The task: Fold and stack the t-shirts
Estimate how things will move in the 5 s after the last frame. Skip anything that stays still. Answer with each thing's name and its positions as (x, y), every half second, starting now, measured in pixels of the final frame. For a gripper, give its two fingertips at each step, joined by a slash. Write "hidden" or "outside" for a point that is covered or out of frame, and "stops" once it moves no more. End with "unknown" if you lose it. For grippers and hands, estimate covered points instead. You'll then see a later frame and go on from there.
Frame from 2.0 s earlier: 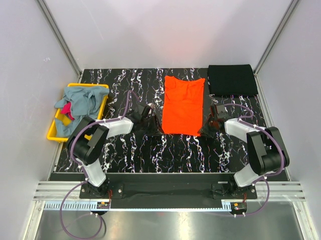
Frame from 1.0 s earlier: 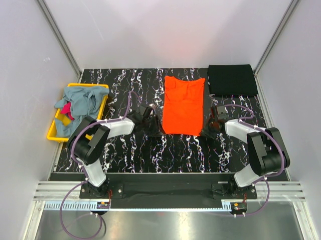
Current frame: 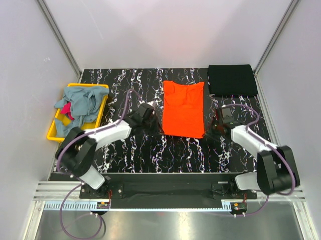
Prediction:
orange t-shirt: (183, 110) (183, 117) (183, 120) (182, 116) (182, 110) (182, 109) (182, 109) (182, 112) (180, 117) (180, 120) (180, 120)
robot's left gripper: (163, 132)/(163, 132) (162, 138)/(162, 138) (162, 120)/(162, 120) (163, 98)/(163, 98) (167, 87)/(167, 87) (167, 86)/(171, 84) (161, 104)/(166, 103) (162, 119)/(162, 119) (158, 125)/(162, 124) (157, 99)/(162, 99) (164, 104)/(168, 104)
robot's right gripper: (203, 136)/(203, 136) (208, 142)/(208, 142) (207, 124)/(207, 124) (205, 103)/(205, 103) (205, 99)/(205, 99) (208, 94)/(213, 97) (200, 109)/(206, 113) (194, 125)/(198, 128) (196, 133)/(201, 136) (198, 111)/(204, 114) (197, 109)/(203, 112)

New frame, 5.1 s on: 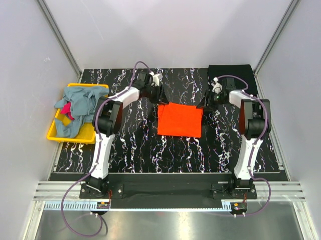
orange t-shirt: (180, 120) (180, 119) (182, 117) (181, 111) (179, 110) (172, 108) (171, 107) (171, 107) (169, 108) (165, 110) (162, 110)
robot's left gripper: (164, 103)/(169, 103) (167, 103)/(168, 103) (169, 98)/(169, 98) (162, 95)/(162, 95) (158, 97)/(158, 97) (150, 98)/(150, 98) (150, 96)/(150, 96) (150, 96)/(150, 96) (150, 93)/(150, 93) (142, 98)/(142, 98) (143, 96)/(143, 96)
robot's right gripper: (197, 107)/(202, 110) (201, 108)/(202, 108) (202, 101)/(202, 101) (199, 94)/(199, 94) (196, 94)/(196, 94) (186, 90)/(186, 90) (190, 99)/(195, 104) (189, 108)/(192, 112) (185, 108)/(189, 111) (184, 114)/(186, 115) (182, 118)/(182, 118)

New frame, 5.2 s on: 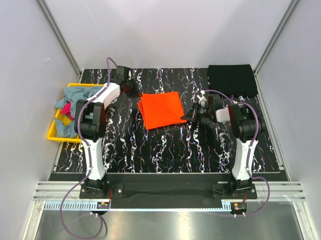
orange t-shirt: (161, 110) (159, 111) (161, 114) (165, 118) stops
robot's left gripper: (141, 95)/(141, 95) (138, 101)/(138, 101) (136, 100)/(140, 98) (138, 127)/(142, 125) (148, 109)/(153, 108) (150, 112)/(154, 111) (150, 112)/(154, 111) (148, 128)/(152, 126) (148, 126)/(152, 124) (147, 123)/(152, 122) (149, 100)/(153, 98)
robot's right gripper: (181, 119)/(181, 119) (179, 119)/(180, 120) (179, 125)/(179, 125) (183, 132)/(186, 134) (184, 103)/(189, 106) (182, 103)/(187, 105) (181, 105)/(186, 107) (184, 107)/(184, 107) (186, 107)/(186, 107) (186, 104)/(190, 105) (176, 105)/(176, 105)

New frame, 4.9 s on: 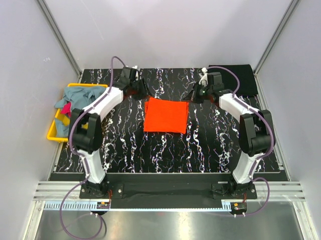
robot's left gripper: (147, 97)/(152, 96) (150, 109)/(154, 107) (149, 107)/(153, 106) (145, 97)/(151, 95) (142, 111)/(150, 109) (144, 107)/(151, 105) (150, 105)/(153, 105) (156, 103)/(156, 103) (149, 106)/(154, 103) (137, 97)/(144, 95) (143, 110)/(151, 110)
robot's right gripper: (183, 100)/(183, 100) (169, 123)/(169, 123) (171, 125)/(171, 126) (180, 99)/(191, 103) (181, 104)/(193, 107) (181, 106)/(193, 109) (180, 104)/(191, 107) (180, 105)/(191, 106) (182, 105)/(192, 107) (181, 106)/(190, 108) (187, 109)/(187, 109)

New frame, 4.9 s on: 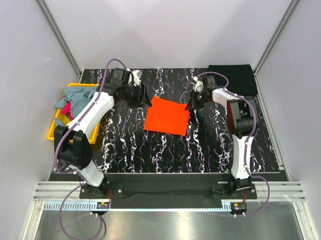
orange t-shirt: (167, 116) (180, 108) (200, 93) (216, 81) (226, 75) (229, 74) (230, 75) stops
robot's left gripper: (143, 106)/(151, 105) (143, 111)/(151, 110) (144, 112)/(152, 111) (145, 112)/(152, 111) (145, 112)/(152, 111) (145, 112)/(152, 111) (145, 112)/(153, 112) (145, 112)/(153, 112) (143, 104)/(150, 104) (133, 94)/(146, 97) (132, 95)/(146, 97)
robot's right gripper: (186, 109)/(187, 110) (195, 95)/(196, 95) (213, 78)/(215, 78) (226, 65)/(228, 64) (237, 58)/(238, 58) (242, 55)/(243, 55) (245, 60)/(247, 59) (241, 60)/(257, 58) (228, 66)/(243, 72) (213, 97)/(225, 104) (213, 97)/(225, 104)

